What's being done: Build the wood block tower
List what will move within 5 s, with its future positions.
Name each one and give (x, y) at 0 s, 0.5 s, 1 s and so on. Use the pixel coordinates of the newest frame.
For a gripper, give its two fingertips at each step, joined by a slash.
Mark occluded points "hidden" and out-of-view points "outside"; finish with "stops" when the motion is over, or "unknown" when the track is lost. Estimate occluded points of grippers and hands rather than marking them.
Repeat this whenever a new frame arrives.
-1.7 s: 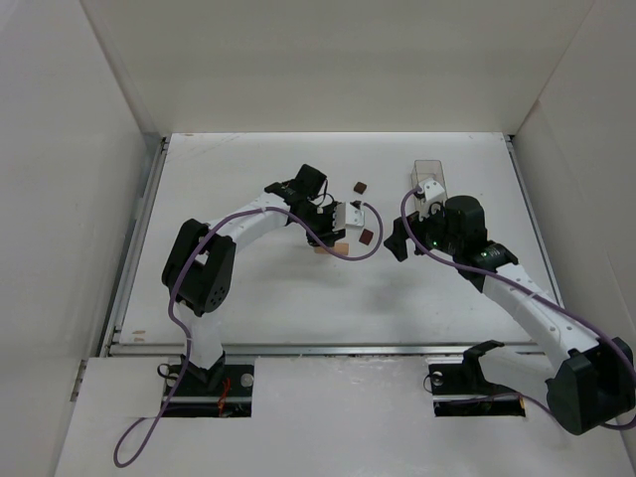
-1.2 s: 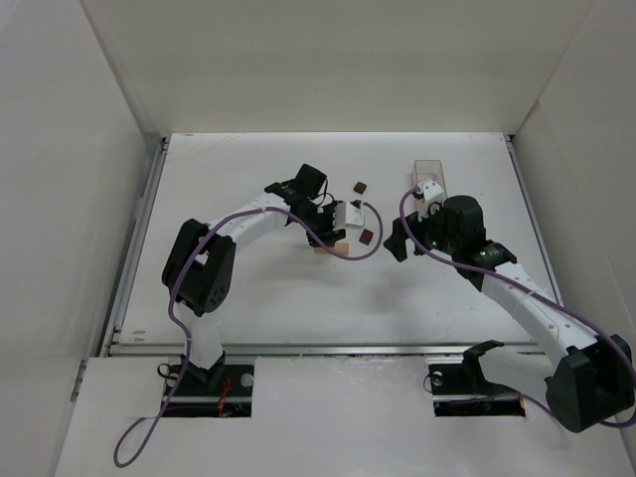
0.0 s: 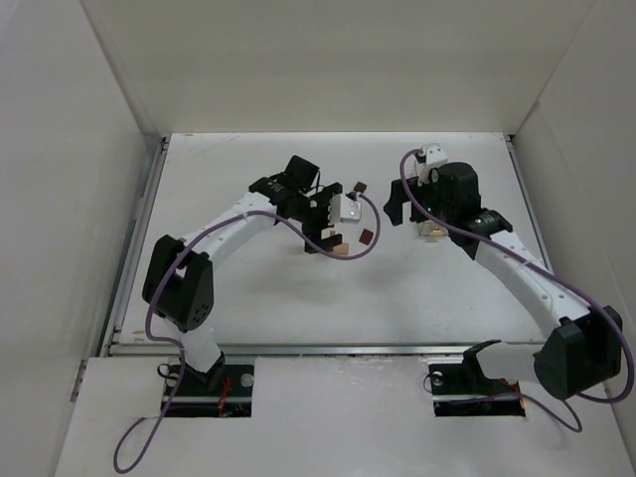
dark brown cube: (360, 187) (360, 187) (360, 187) (360, 187) (360, 187) (360, 187) (362, 187) (363, 185) (341, 222) (331, 235) (332, 235)
robot's left gripper: (334, 216)/(333, 250) (273, 152)/(304, 180) (218, 182)/(257, 192) (201, 190)/(242, 194) (201, 186)/(241, 190) (200, 186)/(241, 190) (201, 186)/(242, 190) (200, 186)/(241, 190) (194, 196)/(235, 198) stops
robot's right gripper: (384, 207)/(414, 198) (386, 155)/(420, 159) (367, 150)/(397, 160) (349, 160)/(375, 170) (353, 173)/(374, 181) (358, 185)/(370, 189) (360, 186)/(369, 189) (368, 174)/(379, 176) (337, 217)/(348, 218) (327, 229)/(338, 230) (328, 230)/(339, 231)

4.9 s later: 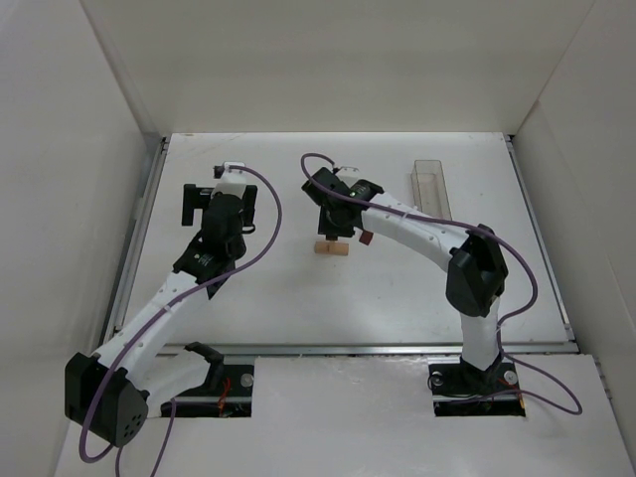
robot's right gripper: (328, 230)/(339, 231) (330, 227)/(341, 228) (328, 228)/(339, 229) (329, 228)/(340, 229) (329, 231)/(340, 232) (328, 230)/(339, 231) (329, 228)/(340, 229) (328, 229)/(338, 230) (328, 229)/(339, 230) (325, 229)/(342, 230) (353, 176)/(385, 189)

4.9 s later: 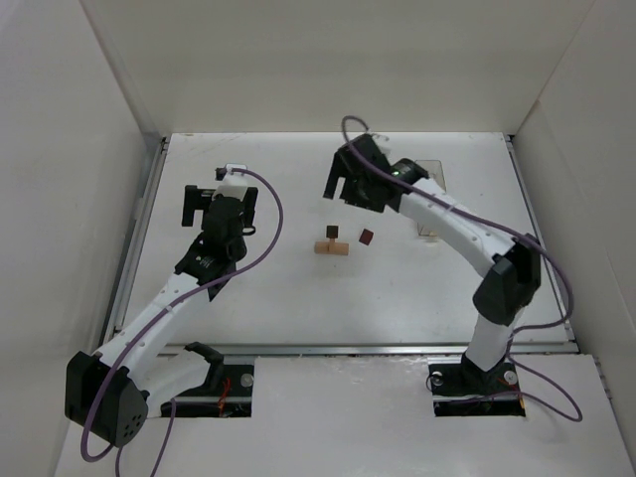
reddish-brown block: (366, 236) (366, 236) (366, 236) (365, 237) (364, 238) (364, 238) (363, 236) (363, 234) (363, 195) (356, 176) (351, 194)
robot's left gripper: (191, 200)/(232, 200) (185, 199)/(226, 200) (182, 199)/(224, 200) (182, 200)/(223, 199) (182, 199)/(223, 199) (182, 201)/(223, 201) (182, 202)/(223, 202) (182, 203)/(223, 204) (186, 198)/(227, 202) (274, 147)/(302, 182) (330, 175)/(333, 209)
robot's right gripper: (331, 193)/(364, 202) (368, 217)/(393, 227) (360, 224)/(380, 233) (362, 230)/(370, 233) (359, 227)/(377, 234) (356, 228)/(374, 237) (355, 232)/(371, 240) (358, 233)/(367, 238) (360, 196)/(371, 198) (352, 172)/(359, 163) (346, 201)/(347, 186)

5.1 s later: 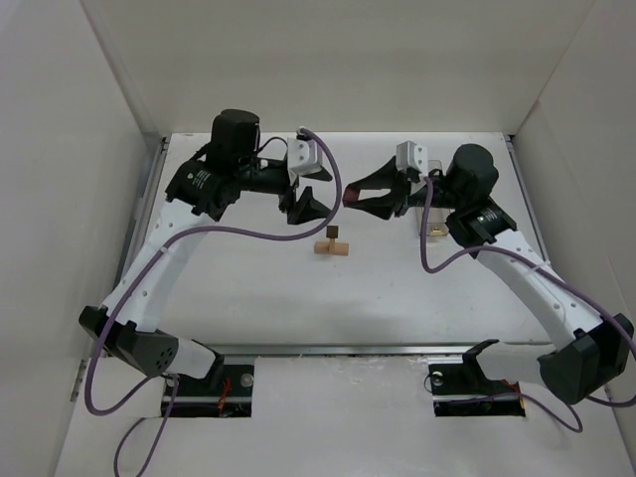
reddish-brown block: (351, 196) (353, 200) (357, 202) (356, 203) (356, 204) (350, 205) (341, 207) (324, 212) hidden hidden hidden
robot's left gripper: (333, 180)/(335, 212) (347, 192)/(347, 218) (348, 190)/(349, 211) (351, 199)/(351, 215) (351, 203)/(351, 214) (350, 201)/(350, 213) (335, 204)/(336, 216) (316, 210)/(317, 221) (319, 218)/(319, 229) (318, 215)/(319, 226) (317, 209)/(320, 230)
robot's right gripper: (347, 202)/(347, 187) (349, 208)/(348, 192) (352, 211)/(351, 195) (351, 213)/(350, 197) (351, 213)/(350, 197) (350, 224)/(347, 191) (349, 227)/(348, 182) (343, 222)/(350, 184) (318, 225)/(322, 202) (317, 221)/(320, 207) (317, 221)/(319, 209)

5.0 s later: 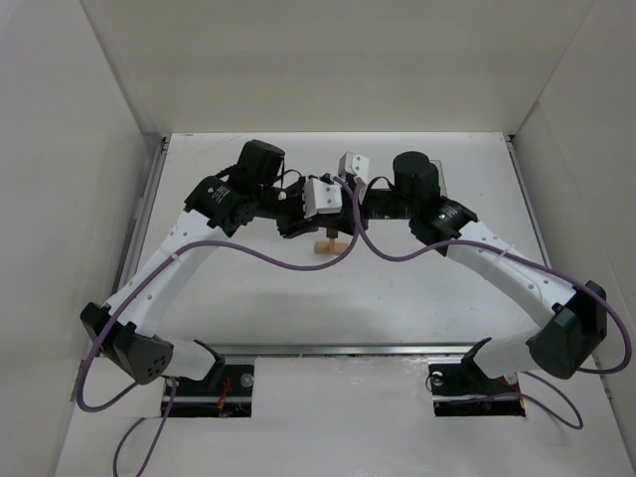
reddish-brown block: hidden (334, 214) (334, 224) (334, 226) (335, 228) (337, 227) (339, 225) (339, 221) (338, 220) hidden hidden
robot's left gripper: (317, 212)/(319, 228) (302, 208)/(313, 250) (292, 212)/(309, 250) (291, 213)/(310, 250) (302, 211)/(315, 245) (328, 205)/(331, 235) (335, 215)/(337, 234) (336, 220)/(338, 231) (332, 215)/(334, 226) (329, 219)/(330, 229) (329, 225)/(330, 235)
robot's right gripper: (317, 221)/(319, 209) (328, 219)/(330, 208) (332, 227)/(333, 217) (332, 237)/(332, 228) (333, 234)/(332, 225) (336, 230)/(335, 220) (336, 230)/(335, 220) (337, 228)/(336, 218) (339, 236)/(337, 206) (356, 210)/(365, 175) (366, 225)/(381, 193)

